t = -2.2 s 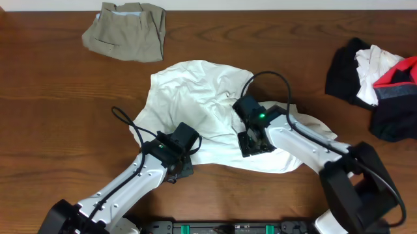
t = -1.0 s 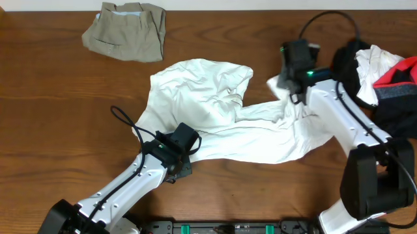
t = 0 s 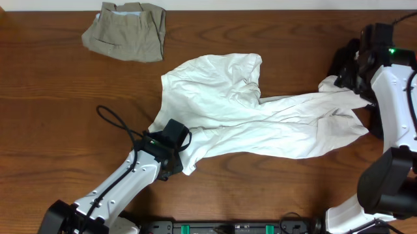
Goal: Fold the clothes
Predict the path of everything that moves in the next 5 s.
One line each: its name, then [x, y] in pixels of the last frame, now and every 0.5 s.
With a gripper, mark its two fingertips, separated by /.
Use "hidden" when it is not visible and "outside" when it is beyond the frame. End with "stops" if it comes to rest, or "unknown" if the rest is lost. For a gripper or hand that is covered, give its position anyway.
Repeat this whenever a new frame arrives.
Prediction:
white T-shirt with black lettering: [246, 113] [247, 113] [247, 114] [249, 115] [262, 119] stops
robot's left gripper: [155, 171]/[172, 166] [154, 172]/[175, 165] [154, 172]/[175, 165] [154, 172]/[175, 165] [154, 172]/[176, 165] [163, 176]/[184, 170] [175, 173]/[196, 168] [180, 167]/[202, 163] [181, 171]/[202, 166] [190, 168]/[198, 166] [191, 168]/[197, 166]
robot's right gripper: [348, 87]/[380, 103] [328, 113]/[356, 132] [325, 126]/[344, 139] [337, 140]/[337, 140] [364, 158]/[368, 162] [356, 148]/[380, 174] [356, 143]/[380, 171] [349, 146]/[373, 172] [347, 152]/[370, 178] [352, 154]/[374, 181] [367, 162]/[384, 192]

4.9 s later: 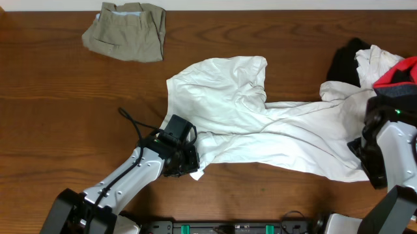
white T-shirt with black lettering: [265, 120] [265, 120] [265, 120] [265, 120] [264, 120] [264, 120] [264, 123] [266, 136] [258, 149] [261, 162] [292, 171]
robot's left gripper: [191, 168]/[197, 166] [190, 168]/[197, 167] [190, 169]/[197, 167] [190, 168]/[197, 167] [190, 168]/[197, 167] [191, 168]/[192, 168] [191, 155]/[191, 155] [171, 129]/[172, 129] [120, 138]/[121, 138] [63, 148]/[64, 149] [83, 135]/[92, 134]
robot's right gripper: [364, 159]/[383, 189] [372, 169]/[384, 200] [377, 159]/[386, 190] [373, 163]/[380, 187] [372, 165]/[376, 180] [372, 180]/[372, 180] [386, 167]/[386, 167] [406, 135]/[407, 136] outside outside outside

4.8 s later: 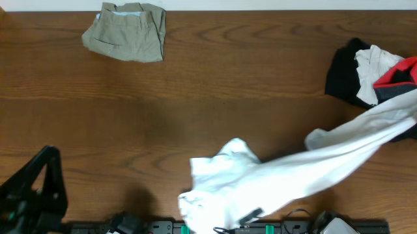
white T-shirt with black lettering: [287, 171] [299, 172] [299, 172] [293, 174] stops
robot's left gripper: [59, 141]/[60, 141] [134, 135]/[157, 132] [180, 157]/[202, 156] [197, 187]/[215, 188] [206, 193]/[223, 195] [206, 190]/[225, 190] [213, 189]/[222, 188] [217, 189]/[218, 189] stops
robot's right gripper: outside outside outside outside outside [407, 94]/outside [406, 95]/[416, 105] [388, 103]/[398, 113] [389, 114]/[400, 127] [387, 122]/[395, 136] [379, 119]/[387, 132]

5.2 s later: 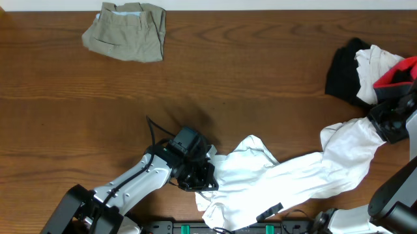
white T-shirt with black lettering: [293, 173] [293, 173] [294, 171] [298, 162] [295, 154] [281, 152] stops
robot's left gripper: [217, 189]/[218, 189] [218, 188]/[218, 188] [222, 179]/[223, 179] [222, 164]/[223, 164] [191, 131]/[191, 132] [108, 102]/[110, 102] [140, 116]/[179, 120] [171, 112]/[203, 112] [173, 117]/[202, 114] [176, 120]/[204, 117] [170, 119]/[198, 117]
robot's right gripper: [372, 120]/[379, 130] [379, 124]/[379, 124] [381, 120]/[381, 120] [398, 103]/[398, 103] [406, 98]/[406, 98] outside outside [416, 94]/[416, 94] [414, 96]/[414, 96] [412, 98]/[412, 98] [409, 98]/[409, 98]

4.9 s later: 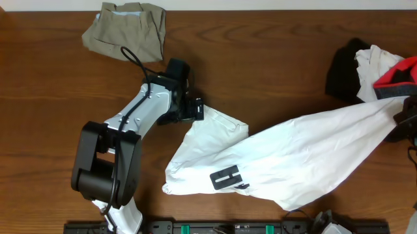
white T-shirt with black lettering: [284, 153] [283, 153] [283, 153] [282, 153] [277, 149] [276, 148] [283, 154] [289, 160] [292, 163] stops
robot's left gripper: [171, 119]/[199, 117] [177, 118]/[206, 120] [178, 121]/[203, 122] [190, 122]/[195, 122] [188, 123]/[189, 123] [170, 93]/[170, 93] [139, 102]/[141, 101] [108, 104]/[109, 104] [129, 117]/[161, 117] [171, 152]/[197, 150] [182, 174]/[206, 171]
robot's right gripper: [410, 99]/[410, 99] [407, 98]/[407, 98] [407, 98]/[407, 98] [406, 98]/[406, 98] [406, 100]/[406, 100] [411, 97]/[411, 97] [416, 98]/[416, 98] [416, 91]/[416, 91] [416, 85]/[416, 85] stops

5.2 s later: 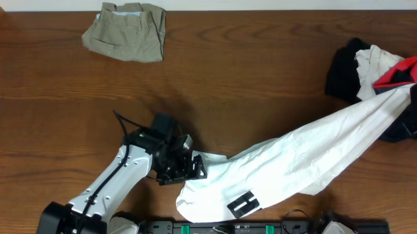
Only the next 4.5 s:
white T-shirt with black lettering: [293, 163] [293, 163] [293, 163] [293, 164] [294, 153] [284, 127] [263, 82] [235, 49] [222, 33] [226, 32]
robot's left gripper: [184, 180]/[207, 177] [186, 180]/[209, 175] [193, 177]/[207, 174] [200, 174]/[201, 174] [208, 142]/[209, 142] [172, 91]/[172, 91] [126, 20]/[127, 20] outside outside outside
robot's right gripper: outside [416, 85]/[416, 85] [416, 86]/[416, 86] [414, 86]/[414, 86] [414, 88]/[414, 88] outside outside outside outside outside

